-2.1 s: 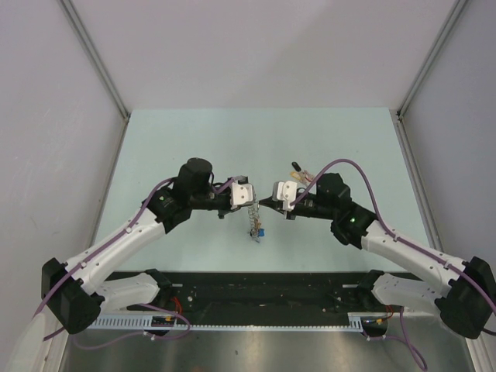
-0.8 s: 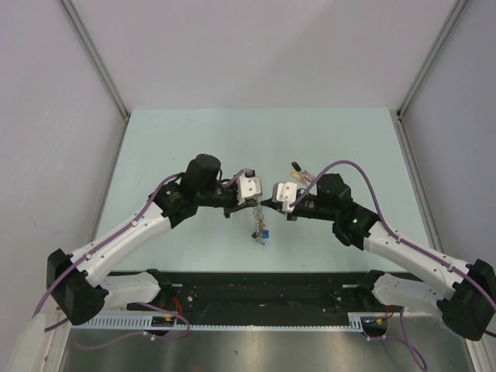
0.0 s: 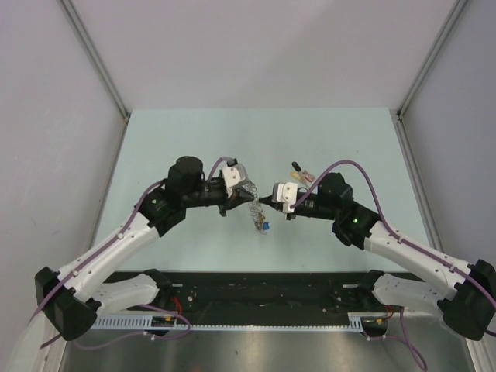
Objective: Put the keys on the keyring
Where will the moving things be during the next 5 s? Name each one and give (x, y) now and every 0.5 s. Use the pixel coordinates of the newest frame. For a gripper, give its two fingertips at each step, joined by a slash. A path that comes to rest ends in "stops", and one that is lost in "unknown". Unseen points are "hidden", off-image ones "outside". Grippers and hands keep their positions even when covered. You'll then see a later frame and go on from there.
metal keyring disc with blue-tagged keys: (255, 206) (254, 208) (254, 208) (255, 208) (256, 209) (258, 213) (257, 218) (257, 218) (251, 215) (250, 212) (250, 208)
green-tagged key: hidden hidden hidden hidden hidden (264, 210) (265, 213) (264, 215) (258, 209) (255, 206) (254, 203)
robot's left gripper: (254, 197)/(254, 197) (255, 198)/(255, 198) (257, 198)/(257, 198) (257, 198)/(257, 198) (256, 196)/(257, 200) (253, 195)/(255, 204) (257, 202)/(258, 207) (257, 210)/(257, 212) (253, 206)/(253, 206) (249, 201)/(249, 201) (250, 196)/(250, 196)

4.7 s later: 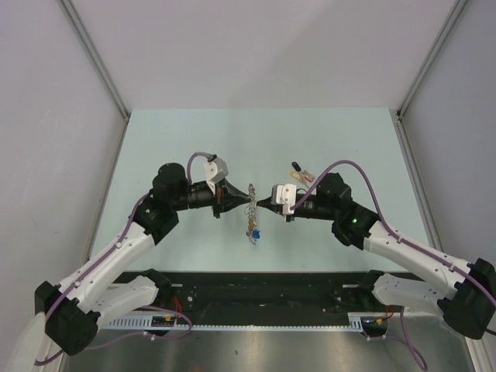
metal keyring disc with blue-tagged keys: (251, 211) (249, 207) (249, 206) (248, 204) (247, 204) (244, 208) (251, 215) (254, 219) stops
green-tagged key: (255, 205) (254, 202) (254, 200) (253, 198) (252, 195) (252, 193) (258, 197) (261, 201) stops
robot's left gripper: (250, 198)/(250, 198) (250, 196)/(250, 196) (250, 193)/(250, 193) (250, 192)/(250, 192) (249, 190)/(249, 190) (249, 189)/(249, 189) (243, 185)/(248, 195) (252, 200)/(254, 212) (254, 208)/(254, 214) (256, 215)/(256, 215) (251, 205)/(251, 205)
robot's right gripper: (257, 203)/(257, 203) (256, 205)/(257, 199) (255, 199)/(257, 191) (253, 195)/(255, 189) (254, 192)/(254, 192) (250, 195)/(250, 195) (255, 202)/(255, 202) (256, 207)/(256, 207) (256, 211)/(256, 211) (256, 212)/(256, 212) (258, 206)/(258, 206)

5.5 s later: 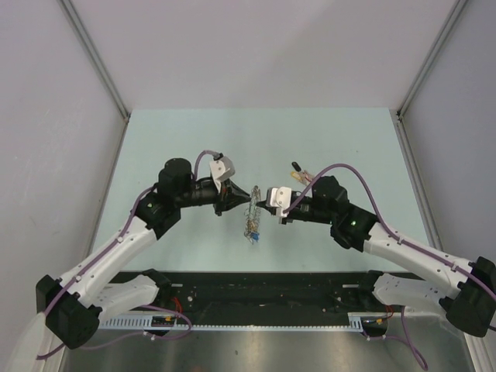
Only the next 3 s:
metal keyring disc with blue-tagged keys: (253, 212) (255, 212) (242, 182) (262, 195) (277, 204) stops
green-tagged key: (255, 202) (256, 198) (242, 178) (251, 202) (279, 233) stops
robot's left gripper: (249, 196)/(250, 197) (220, 168)/(237, 189) (170, 175)/(199, 186) (161, 185)/(191, 191) (146, 193)/(176, 195) (139, 197)/(168, 195) (134, 198)/(163, 195)
robot's right gripper: (256, 204)/(256, 204) (252, 196)/(252, 196) (239, 164)/(239, 164) (260, 201)/(260, 201) (278, 204)/(293, 193) (333, 181)/(364, 176) (372, 188)/(408, 189)

